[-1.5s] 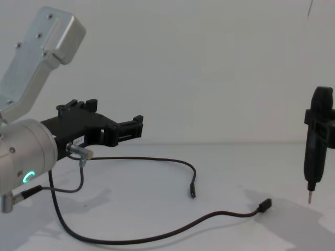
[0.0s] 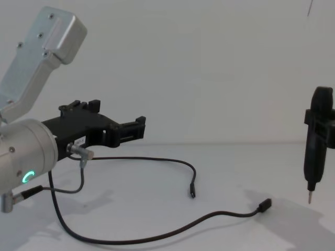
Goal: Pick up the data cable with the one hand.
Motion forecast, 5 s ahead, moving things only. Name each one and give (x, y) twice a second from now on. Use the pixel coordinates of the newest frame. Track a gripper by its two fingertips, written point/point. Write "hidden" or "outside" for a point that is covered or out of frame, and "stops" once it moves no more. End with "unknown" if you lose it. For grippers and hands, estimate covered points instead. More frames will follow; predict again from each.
black voltage tester pen: (317, 140) (317, 140) (317, 140) (317, 140) (317, 140) (317, 140) (317, 140) (317, 140) (317, 140) (318, 130) (312, 92)
left gripper: (141, 125)/(95, 106) (156, 141)/(114, 119) (174, 158)/(136, 134) (205, 179)/(168, 156) (229, 193)/(194, 175) (235, 208)/(204, 189) (241, 222)/(214, 202) (235, 222)/(219, 208) (225, 218)/(222, 213) (226, 217)/(223, 212) (222, 203)/(219, 198)
right gripper: (309, 117)/(316, 115) (309, 117)/(316, 115) (309, 117)/(316, 115) (309, 117)/(316, 115) (309, 117)/(316, 115) (309, 117)/(316, 115) (309, 117)/(316, 115) (309, 117)/(316, 115) (309, 117)/(316, 115) (310, 108)/(317, 106) (306, 69)/(313, 69)

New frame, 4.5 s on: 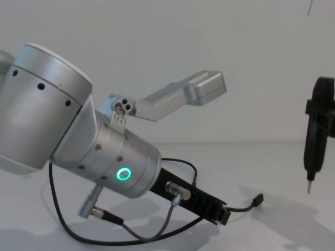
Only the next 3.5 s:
black data cable: (142, 207) (140, 201) (138, 195) (136, 192) stops
black voltage tester pen: (318, 130) (312, 92) (303, 78) (291, 80) (282, 87) (281, 90) (281, 92) (281, 94)
left gripper: (226, 217)/(223, 212) (222, 203)/(219, 198) (216, 189)/(213, 185) (213, 186)/(210, 181) stops
right gripper: (310, 108)/(317, 106) (306, 69)/(313, 69) (297, 54)/(304, 55) (285, 56)/(292, 57) (275, 63)/(282, 64) (275, 66)/(282, 67) (275, 68)/(282, 70) (275, 71)/(282, 72)

